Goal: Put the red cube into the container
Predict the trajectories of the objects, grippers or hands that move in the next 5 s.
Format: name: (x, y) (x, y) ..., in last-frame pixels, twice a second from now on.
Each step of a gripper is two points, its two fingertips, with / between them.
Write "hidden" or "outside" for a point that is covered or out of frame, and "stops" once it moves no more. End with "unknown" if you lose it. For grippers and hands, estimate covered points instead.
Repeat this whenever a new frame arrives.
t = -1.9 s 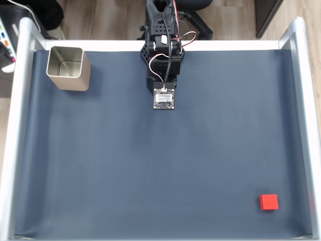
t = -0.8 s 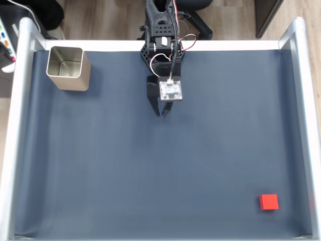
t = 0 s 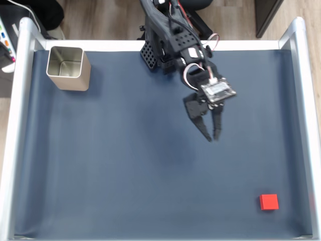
red cube: (269, 202) (269, 202) (269, 202) (269, 202) (269, 202) (269, 202) (270, 203) (271, 205) (267, 200) (243, 183) (175, 151)
gripper: (212, 140)/(212, 140) (246, 168)/(251, 166) (248, 182)/(269, 173) (253, 197)/(278, 185) (261, 205)/(288, 193) (264, 205)/(288, 194) (264, 206)/(278, 199) (264, 207)/(274, 201) (262, 203)/(270, 198) (239, 184)/(249, 180) (169, 152)/(180, 152)

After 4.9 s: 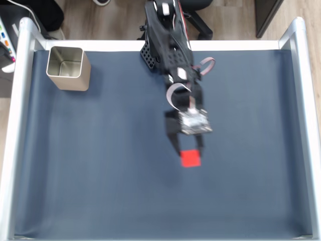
red cube: (191, 158) (114, 124) (73, 79) (64, 56) (65, 59) (66, 62) (69, 69) (71, 73) stops
gripper: (185, 158)/(195, 157) (107, 122)/(117, 127) (69, 74)/(74, 83) (62, 52)/(65, 62) (59, 54)/(61, 63) (62, 56)/(64, 65) (61, 56)/(64, 70) (58, 55)/(59, 61) (83, 107)/(83, 107) (156, 127)/(156, 127) (166, 127)/(166, 127)

